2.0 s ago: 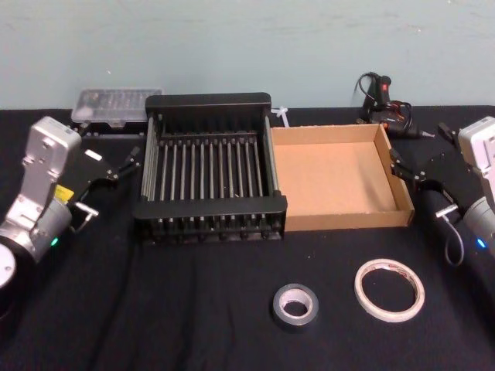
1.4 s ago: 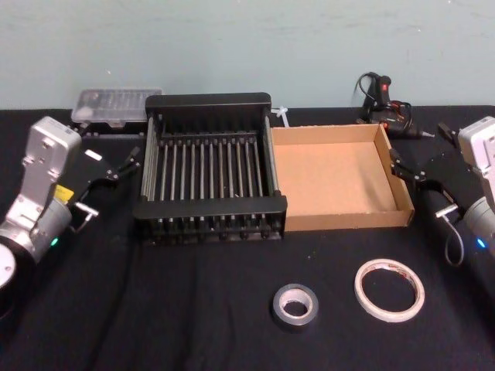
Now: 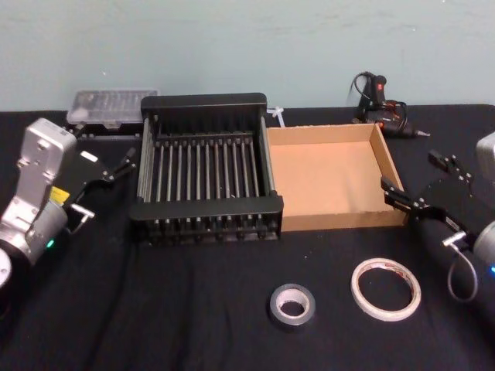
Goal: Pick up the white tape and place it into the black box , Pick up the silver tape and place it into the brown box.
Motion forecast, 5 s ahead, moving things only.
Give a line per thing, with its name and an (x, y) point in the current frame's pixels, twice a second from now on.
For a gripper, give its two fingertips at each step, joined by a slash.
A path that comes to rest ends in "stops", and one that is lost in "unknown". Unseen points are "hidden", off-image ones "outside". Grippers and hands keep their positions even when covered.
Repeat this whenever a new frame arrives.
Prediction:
robot's right gripper: (389, 180)/(433, 158) (392, 205)/(435, 179) (391, 234)/(432, 210) (391, 250)/(431, 228) (386, 268)/(425, 246) (387, 276)/(425, 254) (388, 278)/(426, 256) (389, 277)/(425, 256) (397, 272)/(417, 261) (408, 268)/(411, 266) (407, 268)/(411, 266)

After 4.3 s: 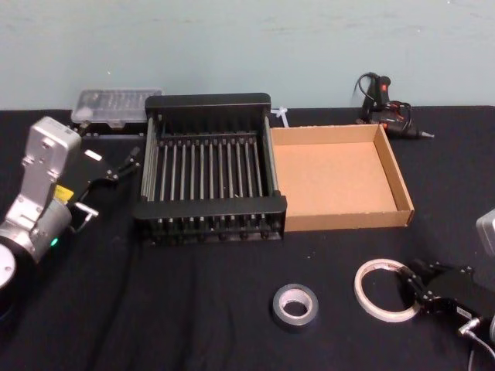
white tape roll: (389, 291) (391, 289) (389, 281) (388, 272) (382, 260) (371, 234) (354, 211) (333, 189) (312, 167) (286, 154) (259, 142)
robot's right gripper: (404, 269)/(413, 264) (408, 268)/(411, 266) (404, 264)/(407, 261) (403, 252)/(407, 250) (401, 239)/(405, 236) (391, 212)/(395, 210) (373, 189)/(377, 187) (353, 164)/(357, 162) (330, 146)/(334, 144) (306, 133)/(310, 131) (279, 122)/(282, 119)

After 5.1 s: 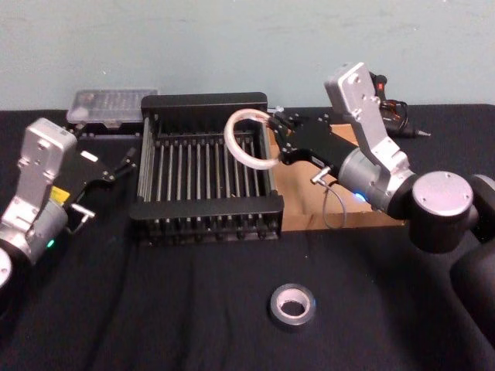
white tape roll: (254, 139) (231, 136) (224, 142) (225, 144) (219, 150) (189, 168) (183, 172) stops
robot's right gripper: (274, 118)/(277, 116) (250, 116)/(253, 114) (241, 123)/(244, 120) (241, 124)/(244, 121) (234, 127)/(247, 116) (226, 134)/(255, 109) (230, 140)/(265, 111) (247, 145)/(283, 117) (278, 155)/(318, 128) (299, 165)/(341, 139) (307, 190)/(349, 162)

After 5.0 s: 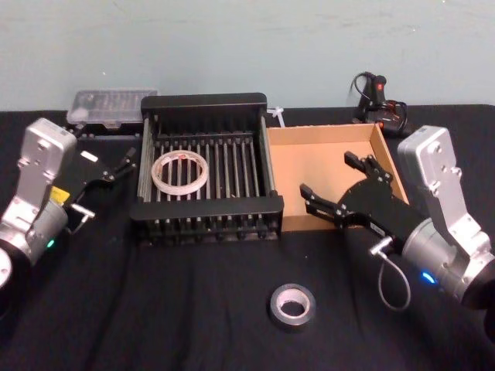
silver tape roll: (295, 307) (295, 307) (295, 307) (295, 307) (295, 307) (295, 306) (296, 304) (298, 302) (303, 299) (303, 298) (301, 293)
robot's right gripper: (307, 190)/(349, 162) (314, 223)/(356, 194) (309, 258)/(349, 228) (305, 287)/(342, 257) (299, 296)/(334, 266) (294, 296)/(329, 266) (293, 297)/(327, 266) (300, 290)/(321, 271) (309, 283)/(315, 278) (307, 283)/(313, 278) (303, 276)/(309, 270)

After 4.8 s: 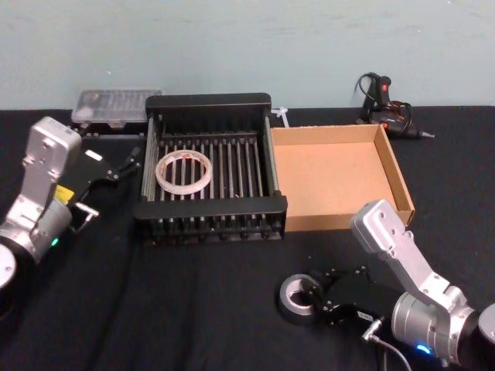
silver tape roll: (301, 298) (301, 285) (305, 265) (314, 245) (329, 221) (343, 199) (347, 185) (341, 175) (336, 165) (329, 160) (327, 158)
robot's right gripper: (304, 282)/(310, 276) (305, 267)/(311, 261) (310, 247)/(316, 241) (319, 229)/(325, 224) (342, 204)/(349, 200) (359, 184)/(367, 182) (365, 172)/(372, 170) (358, 159)/(365, 157) (348, 153)/(355, 151) (340, 148)/(346, 146) (339, 148)/(346, 146)

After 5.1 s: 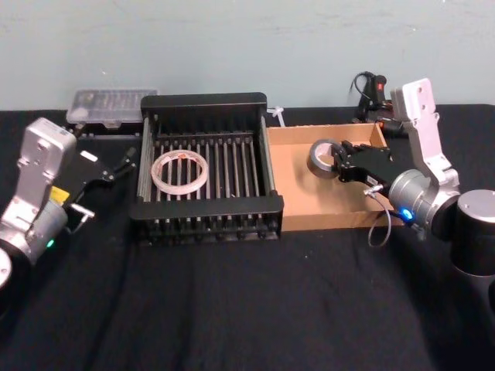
silver tape roll: (327, 158) (334, 167) (338, 170) stops
robot's right gripper: (339, 148)/(346, 146) (331, 149)/(352, 143) (323, 152)/(361, 141) (322, 152)/(361, 141) (325, 164)/(366, 150) (335, 168)/(379, 153) (347, 179)/(393, 164) (351, 188)/(397, 174) stops

